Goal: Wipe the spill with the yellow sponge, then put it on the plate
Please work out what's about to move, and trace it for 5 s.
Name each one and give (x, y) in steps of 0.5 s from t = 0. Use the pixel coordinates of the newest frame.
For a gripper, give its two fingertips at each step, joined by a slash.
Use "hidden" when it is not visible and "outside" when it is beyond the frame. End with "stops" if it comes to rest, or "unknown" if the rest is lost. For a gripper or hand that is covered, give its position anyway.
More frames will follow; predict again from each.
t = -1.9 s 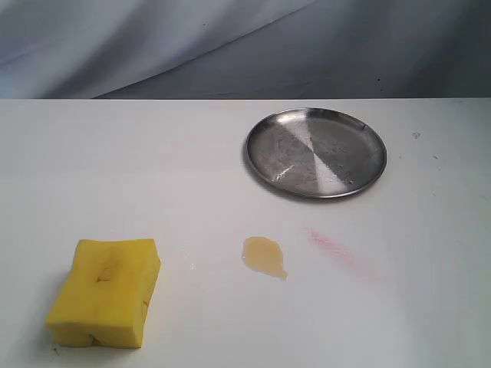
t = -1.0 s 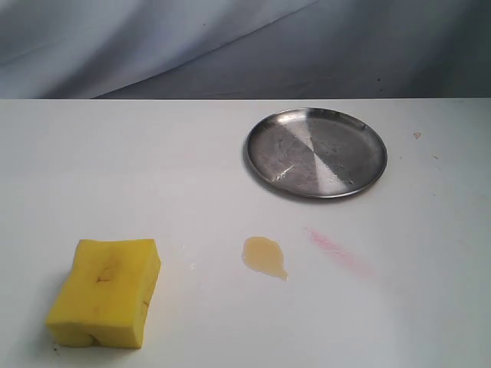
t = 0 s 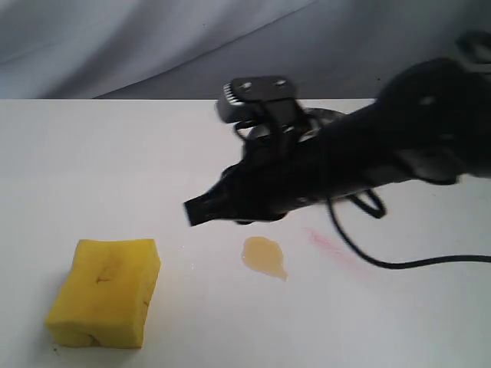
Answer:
yellow sponge: (105, 292) (105, 292) (104, 292) (168, 282) (275, 266) (290, 249) (229, 244) (185, 260) (247, 279) (332, 277) (274, 253)
robot's right gripper: (205, 206)/(205, 206) (80, 274)/(139, 248) (99, 299)/(160, 283) (158, 259)/(166, 257) (327, 247)/(334, 246) (321, 270)/(326, 270) (232, 243)/(237, 243) (183, 270)/(188, 269) (243, 289)/(248, 287) (369, 284)/(373, 283) (298, 261)/(302, 260)

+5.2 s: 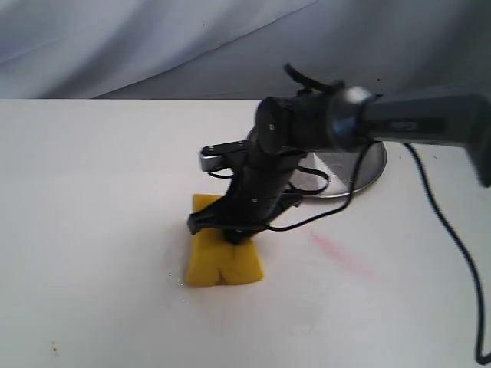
yellow sponge: (223, 241) (173, 276) (299, 290) (357, 271) (231, 224) (266, 147) (324, 119) (324, 128) (323, 136) (323, 143) (323, 143)
robot's right gripper: (231, 249)/(235, 248) (152, 282)/(156, 279) (352, 297)/(357, 295) (368, 280)/(372, 279) (216, 234)/(220, 233) (297, 141)/(301, 141) (323, 110)/(351, 114) (338, 107)/(353, 109) (396, 113)/(396, 113) (465, 151)/(465, 151) outside

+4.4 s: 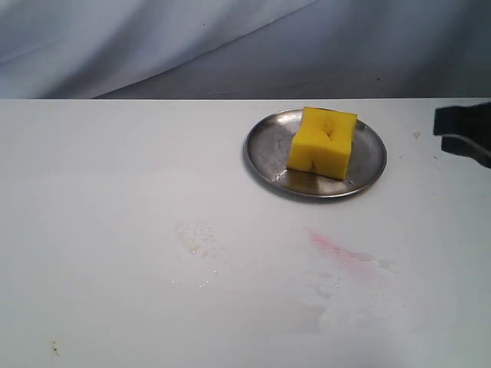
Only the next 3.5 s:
robot's right gripper: (450, 137)/(450, 137) outside outside outside stops

